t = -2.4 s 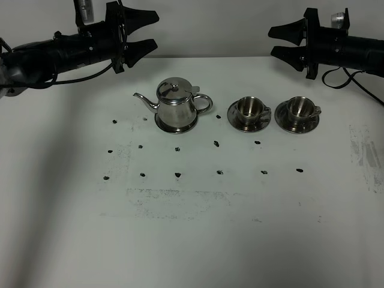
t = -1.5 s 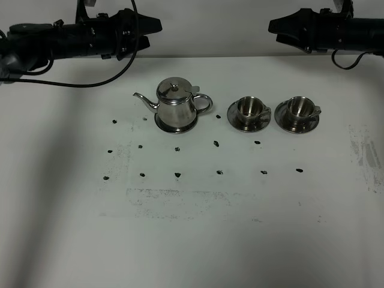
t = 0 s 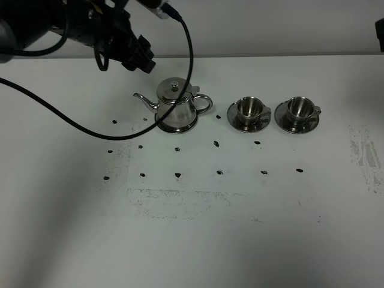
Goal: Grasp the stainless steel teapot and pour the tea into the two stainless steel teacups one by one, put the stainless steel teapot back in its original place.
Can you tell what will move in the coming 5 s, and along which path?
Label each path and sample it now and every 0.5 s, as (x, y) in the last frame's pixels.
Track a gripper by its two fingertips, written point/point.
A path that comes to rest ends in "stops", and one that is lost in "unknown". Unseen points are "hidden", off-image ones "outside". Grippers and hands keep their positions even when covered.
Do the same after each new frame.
left gripper: (150, 65)/(134, 67) (182, 65)/(165, 64) (199, 79)/(185, 76) (207, 85)/(193, 81) (205, 98)/(194, 92) (206, 104)/(197, 99) (207, 110)/(197, 106) (207, 117)/(198, 112) (200, 127)/(191, 123) (199, 123)/(188, 120) (203, 145)/(189, 142)

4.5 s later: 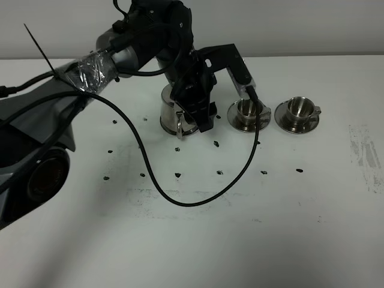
left gripper: (199, 122)/(188, 119) (203, 144)/(189, 141) (215, 152)/(200, 151) (221, 156)/(207, 156) (207, 149)/(194, 151) (195, 152)/(181, 153) (184, 154)/(171, 156) (167, 159)/(151, 160) (147, 122)/(128, 121) (162, 111)/(144, 110) (168, 118)/(152, 116)

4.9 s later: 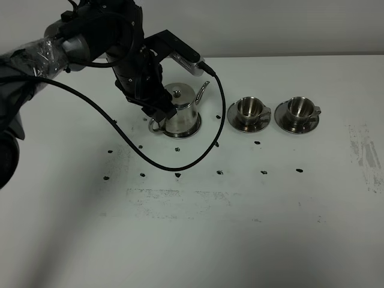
stainless steel teapot: (179, 109) (179, 109) (179, 109) (179, 109) (179, 109) (180, 108) (181, 106) (182, 96) (194, 81) (224, 68) (238, 62)
left gripper: (167, 117)/(151, 115) (169, 121)/(154, 120) (171, 124)/(156, 122) (171, 125)/(158, 123) (167, 123)/(159, 122) (164, 121)/(159, 120) (164, 118)/(160, 117) (165, 110)/(161, 109) (175, 95)/(171, 94) (203, 83)/(199, 81) (216, 74)/(213, 72)

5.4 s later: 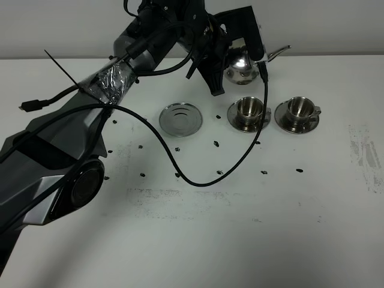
stainless steel teapot: (243, 60) (251, 58) (258, 58) (261, 67) (259, 67) (261, 65) (262, 64) (263, 67) (265, 67) (267, 67) (266, 63)
left gripper: (221, 69)/(218, 67) (230, 60)/(227, 58) (238, 56)/(236, 54) (242, 63)/(240, 61) (242, 62)/(239, 60) (244, 59)/(242, 57) (246, 58)/(243, 56) (247, 60)/(245, 57) (250, 58)/(247, 56) (252, 57)/(250, 55) (253, 54)/(250, 52)

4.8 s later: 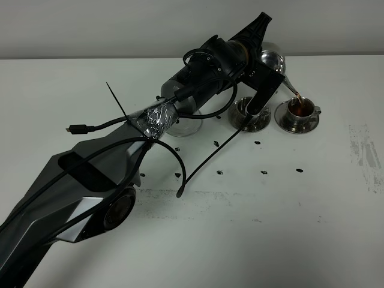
stainless steel teapot: (266, 64) (266, 62) (267, 61) (267, 66) (266, 70) (266, 77) (281, 94) (296, 112) (302, 131) (299, 145) (299, 136)
left gripper: (253, 55)/(250, 52) (253, 53)/(250, 50) (253, 52)/(251, 50) (252, 57)/(250, 54) (249, 64)/(247, 62) (247, 75)/(245, 73) (260, 96)/(257, 93) (273, 117)/(270, 114) (279, 137)/(276, 134) (277, 150)/(274, 147) (276, 141)/(273, 138)

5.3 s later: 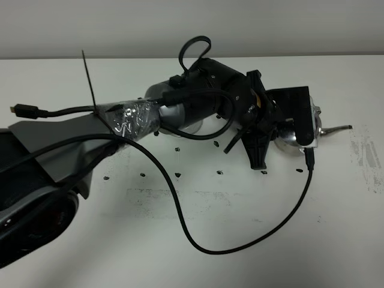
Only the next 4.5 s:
stainless steel teapot: (299, 130) (244, 89) (211, 66) (211, 69) (210, 72) (210, 74) (210, 72) (211, 67) (212, 63) (212, 61)
left gripper: (276, 134)/(273, 131) (222, 92)/(220, 89) (191, 66)/(188, 64) (192, 66)/(189, 63) (193, 65)/(190, 63) (194, 65)/(191, 62) (194, 63)/(192, 60) (195, 58)/(193, 55) (198, 53)/(195, 51) (198, 51)/(196, 49)

